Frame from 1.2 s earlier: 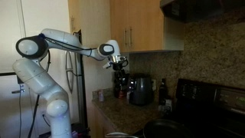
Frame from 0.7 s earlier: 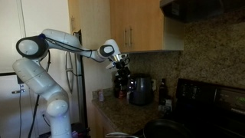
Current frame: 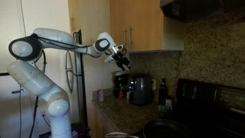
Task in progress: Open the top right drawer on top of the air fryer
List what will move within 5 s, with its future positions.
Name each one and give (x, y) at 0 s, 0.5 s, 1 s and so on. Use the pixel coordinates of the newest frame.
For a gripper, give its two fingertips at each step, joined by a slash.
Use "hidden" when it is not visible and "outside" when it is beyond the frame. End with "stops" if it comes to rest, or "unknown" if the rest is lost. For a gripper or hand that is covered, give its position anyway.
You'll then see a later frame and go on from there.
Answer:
gripper: (130, 68)/(125, 70) (120, 49)/(115, 52) (119, 44)/(114, 48) (121, 27)/(116, 33) (124, 31)/(119, 36) (129, 33)/(124, 37) (131, 34)/(125, 37) (131, 36)/(128, 38) (131, 37)/(130, 38) (128, 36)/(127, 37) (124, 35)/(123, 36)

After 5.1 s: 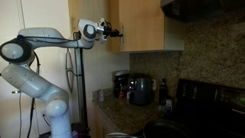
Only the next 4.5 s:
wooden cabinet door with metal handle: (142, 25) (138, 25) (135, 25) (135, 25) (135, 25) (135, 25) (135, 25) (136, 25) (138, 25) (140, 24)
gripper: (122, 35)/(122, 35) (116, 32)/(115, 33) (95, 18)/(96, 19) (62, 1)/(72, 10) (69, 10)/(74, 20) (88, 21)/(89, 29) (111, 30)/(108, 36) (126, 25)/(125, 32) (122, 16)/(126, 24) (126, 26)/(134, 32)

